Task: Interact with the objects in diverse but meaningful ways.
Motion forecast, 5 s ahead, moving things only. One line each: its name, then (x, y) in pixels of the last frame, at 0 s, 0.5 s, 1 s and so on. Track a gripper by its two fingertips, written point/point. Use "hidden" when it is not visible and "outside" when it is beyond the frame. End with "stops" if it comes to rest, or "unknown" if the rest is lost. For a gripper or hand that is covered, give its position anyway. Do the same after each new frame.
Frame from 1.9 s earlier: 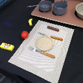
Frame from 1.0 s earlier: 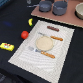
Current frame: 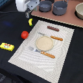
red tomato: (25, 35) (25, 35) (25, 35) (25, 35) (25, 35) (25, 35) (25, 35) (24, 35) (24, 35) (28, 32) (34, 29)
gripper: (28, 16)/(35, 10) (25, 23)/(33, 18) (21, 29)/(31, 25) (20, 28)/(31, 27) (19, 29)/(31, 30) (18, 32)/(29, 32) (18, 34)/(29, 34) (20, 35)/(29, 35) (21, 35)/(28, 35) (25, 32)/(32, 31) (31, 29)/(38, 28)

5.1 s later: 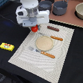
red tomato: (35, 28) (39, 26) (41, 24) stops
gripper: (32, 28)/(39, 28) (36, 26)/(43, 26) (38, 24)/(44, 23) (38, 24)/(44, 23) (38, 23)/(45, 23) (37, 23)/(47, 22) (40, 18)/(50, 16) (41, 20)/(51, 18) (42, 21)/(51, 16) (43, 22)/(52, 18) (46, 23)/(55, 19)

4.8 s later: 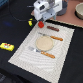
brown sausage: (53, 29) (53, 29) (53, 29) (53, 29) (53, 29) (53, 29) (53, 29) (53, 29) (54, 26) (52, 30) (47, 36)
gripper: (45, 22)/(54, 18) (47, 25)/(55, 19) (47, 26)/(53, 20) (48, 28)/(54, 22) (49, 29)/(55, 24) (49, 30)/(54, 25) (50, 30)/(53, 27) (51, 29)/(52, 27) (51, 25)/(53, 23) (49, 29)/(50, 27) (46, 32)/(48, 30)

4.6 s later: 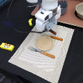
brown sausage: (51, 31) (46, 37) (41, 43) (36, 49) (31, 54) (29, 58) (29, 58) stops
gripper: (48, 30)/(50, 28) (45, 32)/(47, 31) (39, 40)/(41, 39) (32, 47)/(34, 46) (27, 52)/(30, 51) (26, 55)/(29, 54) (22, 55)/(33, 51) (19, 51)/(32, 44) (15, 47)/(24, 38) (12, 45)/(18, 35) (11, 47)/(16, 37)

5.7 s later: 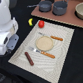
yellow butter packet: hidden hidden (7, 47) (7, 47) (10, 44) (20, 32) (28, 29) (35, 26) (42, 23) (47, 22) (50, 22)
gripper: (8, 49)/(14, 39) (6, 51)/(12, 41) (3, 51)/(10, 42) (5, 49)/(7, 44) (7, 45)/(10, 41) (17, 34)/(19, 30) (28, 28)/(29, 24) (35, 25)/(36, 21) (40, 23)/(42, 20) (45, 23)/(47, 20) (48, 23)/(51, 20)

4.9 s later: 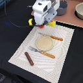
yellow butter packet: (50, 22) (52, 23) (52, 25) (51, 28) (51, 29) stops
gripper: (48, 23)/(50, 20) (50, 23)/(53, 21) (49, 25)/(53, 23) (49, 27)/(53, 26) (49, 24)/(58, 21) (46, 18)/(55, 15) (40, 17)/(49, 15) (34, 17)/(43, 14) (32, 18)/(41, 16) (30, 19)/(39, 17) (27, 22)/(36, 20)

